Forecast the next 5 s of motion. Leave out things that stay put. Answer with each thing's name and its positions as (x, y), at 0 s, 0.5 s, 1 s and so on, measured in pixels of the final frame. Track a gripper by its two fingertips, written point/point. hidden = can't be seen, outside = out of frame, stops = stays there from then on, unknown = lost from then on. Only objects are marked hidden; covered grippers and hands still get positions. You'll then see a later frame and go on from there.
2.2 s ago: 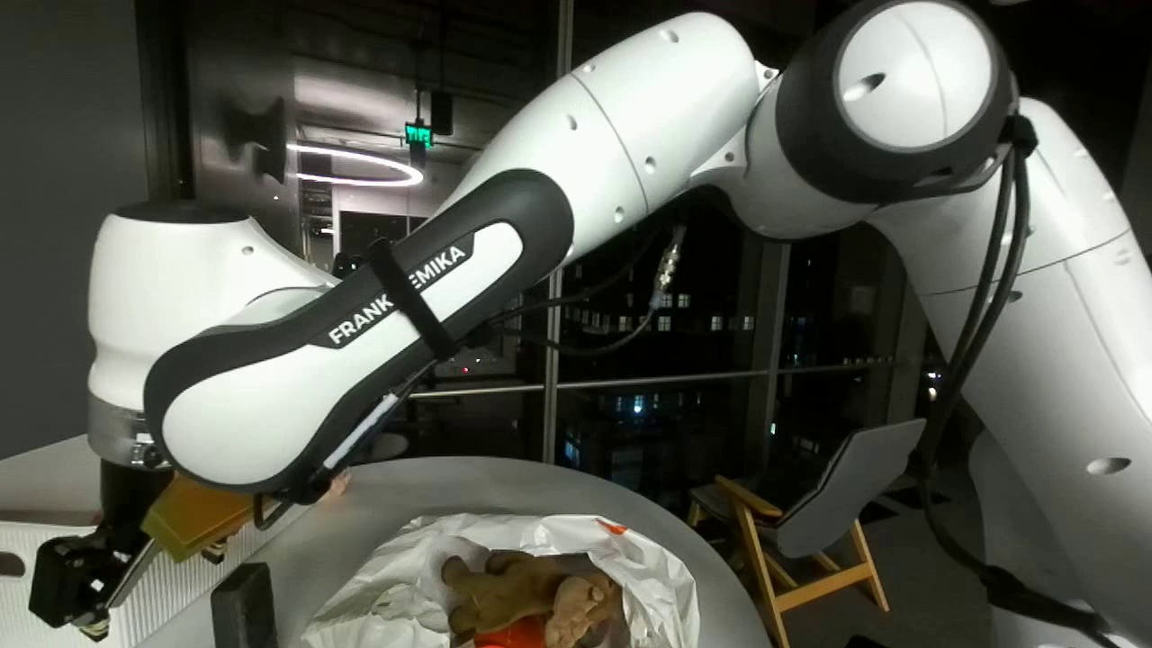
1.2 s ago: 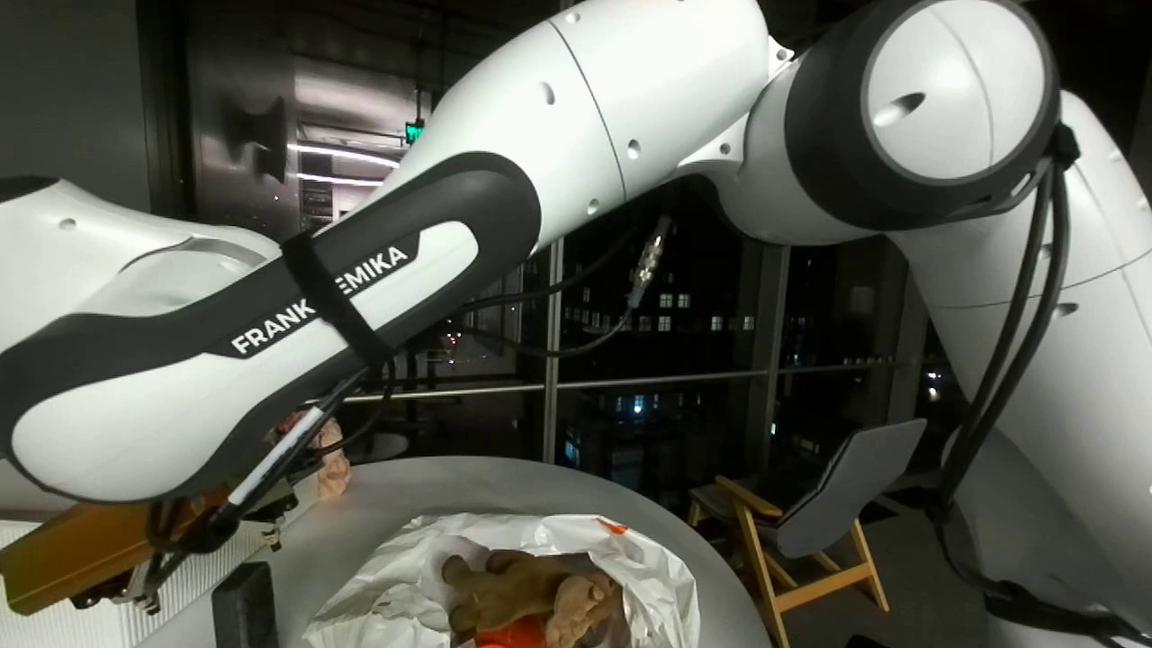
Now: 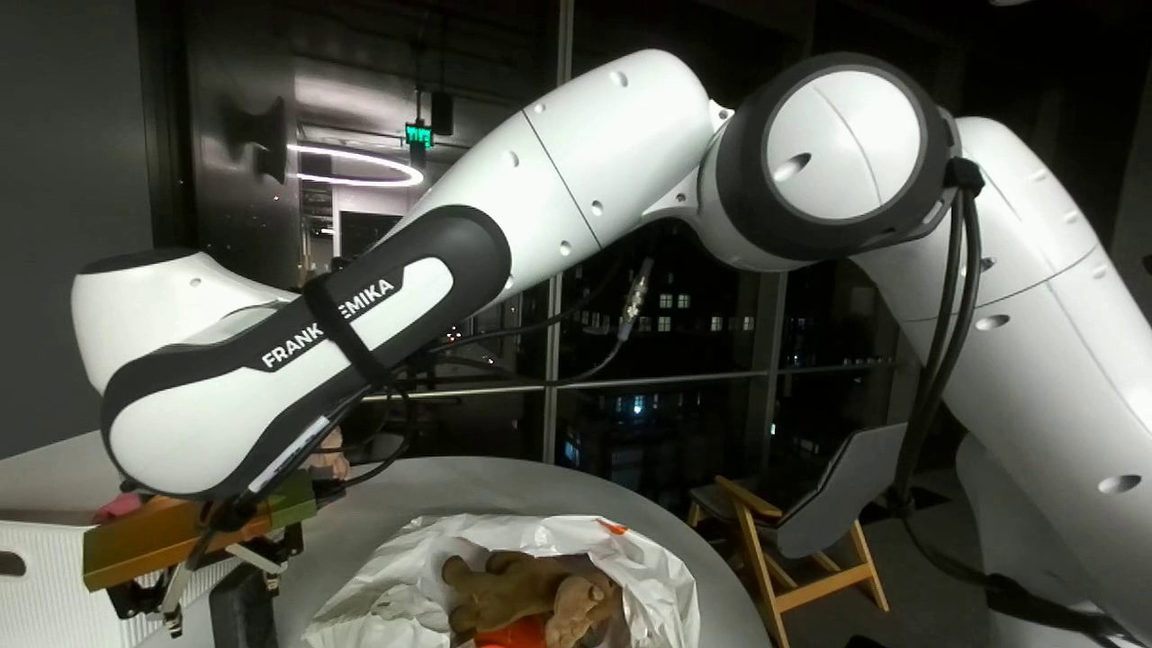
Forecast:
dark grey rectangular block: (245, 616) (233, 614) (236, 603) (333, 537) (429, 504) (495, 540) hidden hidden (578, 610) stops
gripper: (275, 586)/(183, 624) (247, 602)/(207, 618) (242, 583)/(201, 599) (344, 503)/(306, 518) (437, 443)/(401, 452) (519, 540)/(485, 554) (587, 604)/(563, 627) (588, 576)/(573, 601) (553, 568)/(514, 632) (459, 560)/(400, 636) (314, 595)/outside

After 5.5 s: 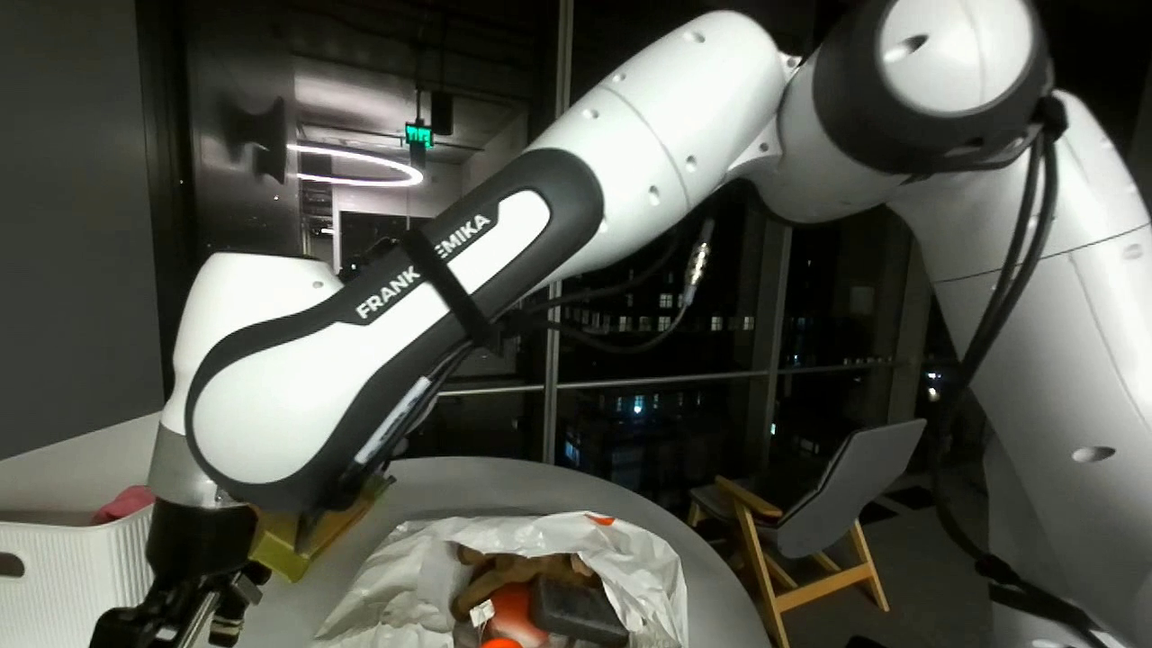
gripper: (222, 643)/outside outside outside outside outside outside outside outside outside outside outside

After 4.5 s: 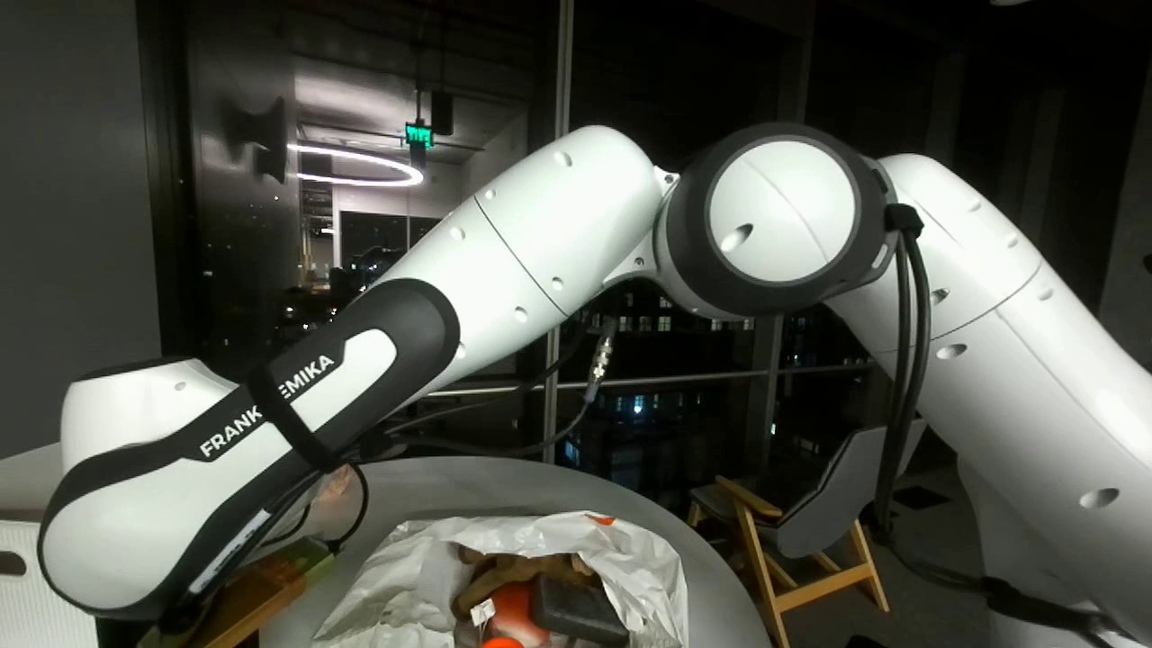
flat blue object: hidden hidden (263, 633) (302, 567) (391, 533) (433, 564) (476, 595) (496, 611) (489, 609) (487, 612) (488, 619)
gripper: outside outside (300, 635)/outside (349, 552)/(307, 581) (451, 534)/(412, 557) (522, 593)/(490, 617) (536, 600)/(510, 626) (537, 579)/(483, 634) (555, 590)/outside (510, 626)/outside outside

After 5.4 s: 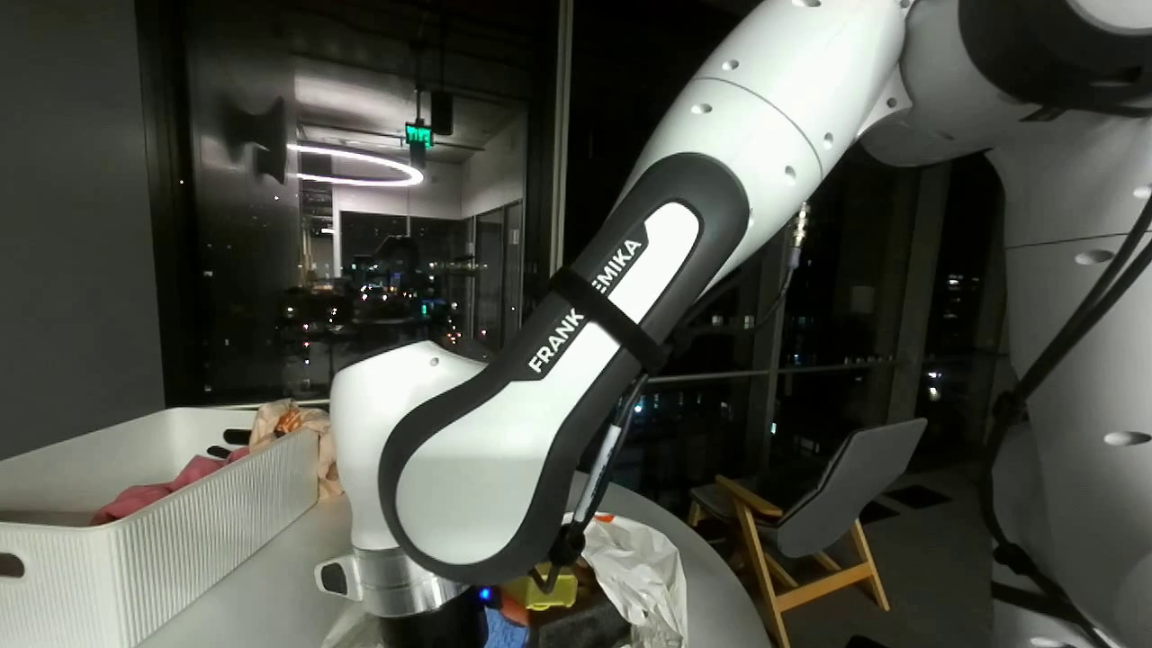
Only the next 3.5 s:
dark grey rectangular block: (580, 626) (580, 627) (583, 628) (581, 627) (580, 626) (568, 631) (556, 636) (545, 641)
flat blue object: (490, 625) (493, 628) (497, 634) (493, 631) (490, 628) (465, 634) (441, 639) (418, 644)
gripper: outside outside outside outside outside outside (444, 645)/outside (448, 623)/(447, 633)

